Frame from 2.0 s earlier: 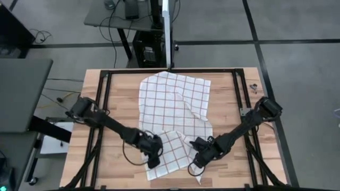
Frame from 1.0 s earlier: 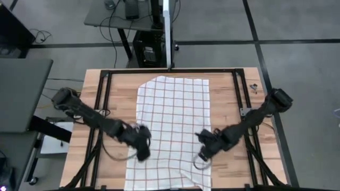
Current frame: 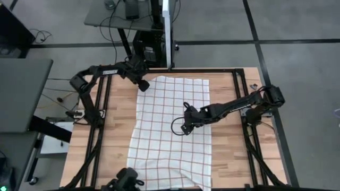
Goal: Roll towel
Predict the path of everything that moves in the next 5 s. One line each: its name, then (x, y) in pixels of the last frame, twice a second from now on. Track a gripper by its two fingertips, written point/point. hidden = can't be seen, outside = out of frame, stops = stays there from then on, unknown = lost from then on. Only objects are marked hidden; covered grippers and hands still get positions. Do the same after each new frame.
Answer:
white checkered towel: (171, 136) (171, 136) (172, 139) (172, 143) (172, 143) (172, 143) (172, 143) (172, 143) (171, 142) stops
robot's left gripper: (143, 83)/(146, 86) (152, 90)/(152, 90) (166, 107)/(166, 107) (167, 101)/(168, 105) (168, 107)/(169, 111) (167, 111)/(167, 116) (167, 107)/(166, 112) (165, 109)/(165, 114) (165, 110)/(165, 111) (165, 107)/(165, 107) (157, 96)/(157, 96)
robot's right gripper: (185, 126)/(190, 122) (188, 127)/(193, 123) (191, 128)/(195, 122) (191, 129)/(195, 123) (191, 129)/(195, 124) (191, 129)/(195, 124) (191, 129)/(195, 124) (191, 129)/(195, 124) (191, 128)/(195, 123) (193, 128)/(197, 122) (194, 129)/(198, 124)

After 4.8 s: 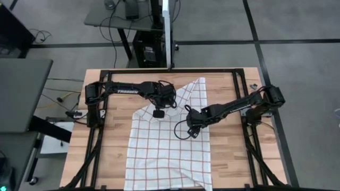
white checkered towel: (171, 142) (169, 137) (168, 134) (168, 134) (169, 134) (171, 133) (172, 132) stops
robot's left gripper: (164, 105)/(164, 105) (148, 80)/(148, 80) (138, 69)/(138, 69) (140, 73)/(141, 77) (147, 108)/(148, 111) (147, 108)/(148, 112) (161, 99)/(161, 102) (155, 126)/(155, 134) (144, 173)/(143, 182) (145, 183)/outside (145, 180)/(146, 189)
robot's right gripper: (192, 128)/(196, 123) (192, 130)/(197, 125) (192, 127)/(196, 123) (191, 129)/(194, 124) (192, 126)/(196, 121) (193, 117)/(196, 112) (187, 121)/(189, 116) (207, 153)/(207, 143) (217, 183)/(214, 171) (213, 187)/(211, 175) (215, 189)/(211, 178)

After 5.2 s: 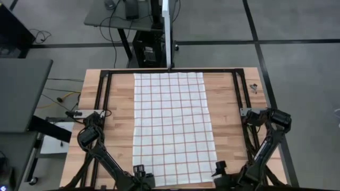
white checkered towel: (173, 131) (173, 131) (173, 132) (171, 135) (169, 138) (167, 140) (166, 133) (165, 128) (164, 123) (165, 117) (163, 112)
robot's left gripper: (146, 179)/(146, 188) (146, 179)/(147, 188) (146, 180)/(147, 183) (146, 189)/(146, 189) outside (141, 174)/(141, 174) (134, 134)/(134, 134) (131, 118)/(131, 118) (131, 110)/(131, 110) (132, 105)/(132, 105) (128, 95)/(128, 95)
robot's right gripper: (214, 188)/(212, 176) (212, 183)/(210, 173) (212, 179)/(212, 177) (218, 174)/(218, 174) (222, 186)/(222, 186) (217, 155)/(217, 155) (202, 119)/(202, 119) (195, 104)/(195, 104) (192, 97)/(192, 97) (194, 88)/(194, 88) (192, 85)/(192, 85)

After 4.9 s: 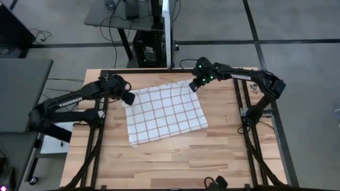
robot's left gripper: (129, 95)/(129, 95) (128, 95)/(128, 95) (125, 91)/(128, 93) (128, 93)/(132, 95) (132, 95)/(136, 97) (123, 97)/(127, 98) (117, 99)/(121, 100) (129, 94)/(132, 96) (140, 102)/(143, 103) (141, 106)/(144, 108) (144, 115)/(147, 117)
robot's right gripper: (193, 83)/(193, 83) (192, 85)/(192, 85) (193, 82)/(196, 80) (191, 82)/(194, 79) (186, 100)/(189, 98) (188, 111)/(191, 108) (196, 118)/(199, 114) (187, 99)/(190, 96) (175, 88)/(178, 86) stops

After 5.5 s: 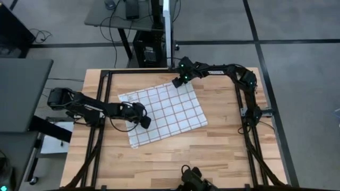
white checkered towel: (163, 112) (163, 113) (162, 113) (162, 111) (162, 108) (162, 108) (162, 109) (164, 111) (169, 114) (173, 115) (173, 115)
robot's left gripper: (146, 120)/(149, 122) (147, 120)/(150, 122) (147, 120)/(150, 121) (147, 120)/(151, 122) (149, 116)/(152, 117) (153, 93)/(156, 95) (151, 89)/(154, 92) (144, 102)/(147, 105) (155, 118)/(158, 121) (151, 94)/(153, 98) (154, 100)/(154, 103)
robot's right gripper: (173, 83)/(177, 82) (177, 83)/(180, 81) (177, 86)/(180, 83) (174, 81)/(177, 79) (171, 76)/(174, 75) (179, 104)/(181, 101) (177, 124)/(179, 120) (182, 127)/(184, 123) (189, 110)/(191, 106) (187, 114)/(189, 110) (182, 122)/(185, 119)

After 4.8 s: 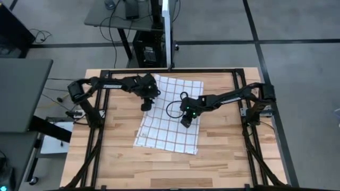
robot's left gripper: (155, 99)/(154, 103) (150, 100)/(149, 104) (151, 95)/(151, 98) (148, 109)/(148, 113) (144, 115)/(144, 118) (154, 107)/(154, 111) (159, 105)/(160, 109) (148, 123)/(149, 130) (148, 139)/(147, 147) (153, 142)/(152, 149) (154, 137)/(153, 144)
robot's right gripper: (182, 120)/(184, 117) (185, 123)/(187, 120) (181, 119)/(183, 115) (183, 111)/(185, 106) (191, 114)/(193, 110) (184, 108)/(186, 104) (185, 126)/(186, 122) (195, 135)/(196, 127) (194, 151)/(194, 142) (188, 157)/(188, 148) (188, 157)/(189, 148)

